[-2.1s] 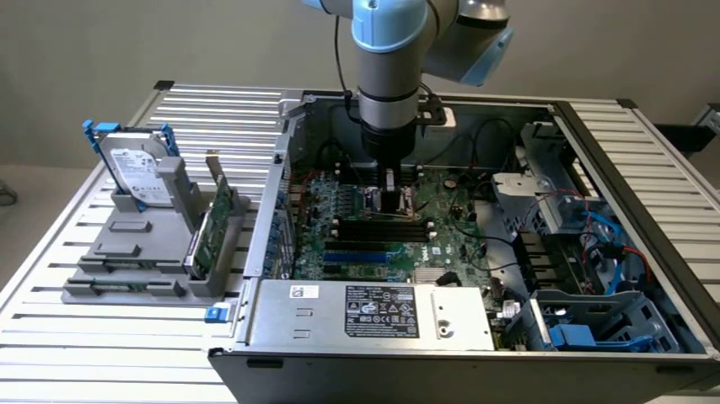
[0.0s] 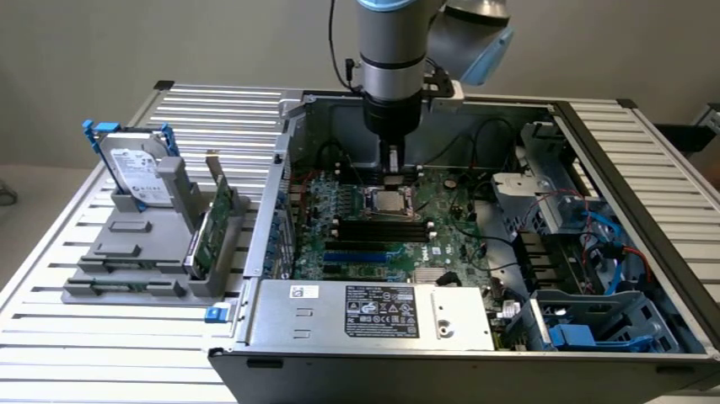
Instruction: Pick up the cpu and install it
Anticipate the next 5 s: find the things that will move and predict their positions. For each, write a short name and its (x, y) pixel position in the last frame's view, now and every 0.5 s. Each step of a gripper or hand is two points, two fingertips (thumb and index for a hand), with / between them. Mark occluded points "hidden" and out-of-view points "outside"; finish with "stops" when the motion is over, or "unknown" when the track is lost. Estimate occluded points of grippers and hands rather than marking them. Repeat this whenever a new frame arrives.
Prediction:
gripper: (392, 191)/(391, 178) (397, 184)/(397, 181) (406, 181)/(406, 181) (415, 179)/(415, 179) (425, 177)/(425, 176) (435, 173)/(435, 173) (446, 176)/(446, 176) (457, 179)/(457, 178) (458, 182)/(458, 182) stops

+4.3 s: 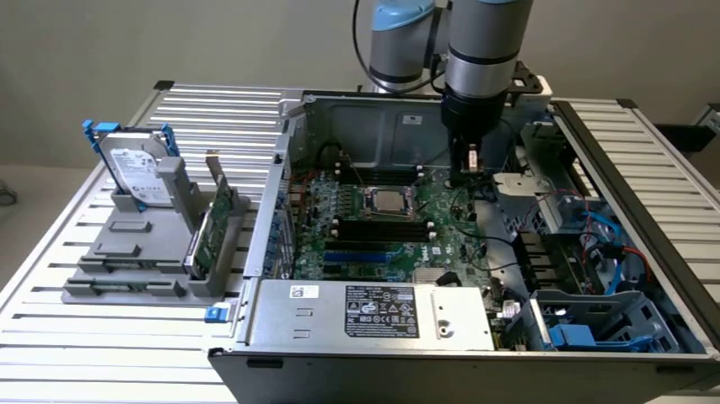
metal CPU socket retention plate: (409, 199) (409, 199) (409, 199) (409, 199) (409, 198) (409, 197) (407, 196) (405, 196) (401, 196) (397, 198) (393, 199)
gripper: (457, 184)/(457, 184) (455, 185)/(455, 185) (454, 182)/(454, 182) (451, 182)/(451, 182) (445, 182)/(445, 182) (436, 181)/(436, 180) (427, 179)/(427, 179) (421, 179)/(421, 178) (413, 179)/(413, 179) (403, 180)/(403, 179) (390, 180)/(390, 180)

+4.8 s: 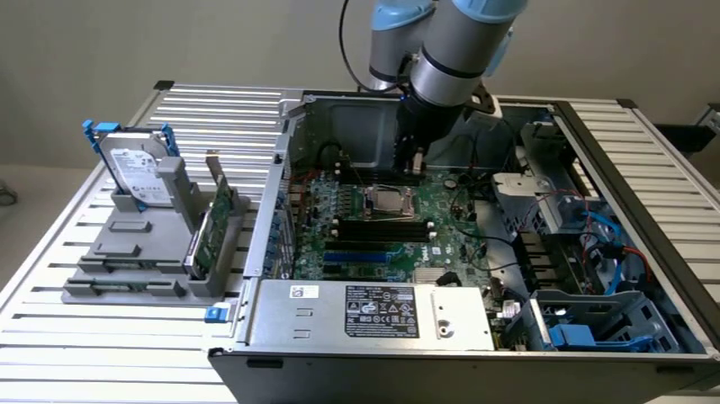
gripper: (395, 180)/(395, 180) (382, 181)/(382, 181) (375, 184)/(375, 184) (370, 187)/(370, 187) (370, 190)/(370, 190) (367, 194)/(367, 194) (366, 197)/(366, 197) stops

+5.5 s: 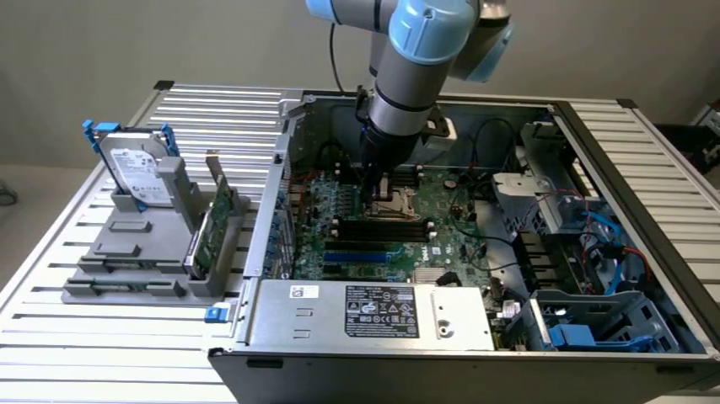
human hand on the left: outside (616, 99)/(623, 107) (559, 92)/(565, 100) (450, 88)/(457, 92) (358, 84)/(354, 91) outside outside outside outside outside outside
human hand on the right: outside outside outside (616, 99)/(624, 108) outside (145, 58)/(156, 58) (18, 178)/(17, 196) outside outside outside outside
gripper: (366, 200)/(366, 200) (365, 196)/(365, 196) (362, 195)/(362, 195) (355, 193)/(355, 193) (349, 191)/(349, 191) (348, 191)/(348, 191) (348, 191)/(348, 191) (348, 191)/(348, 191) (347, 187)/(347, 187) (346, 181)/(346, 181) (344, 178)/(344, 178)

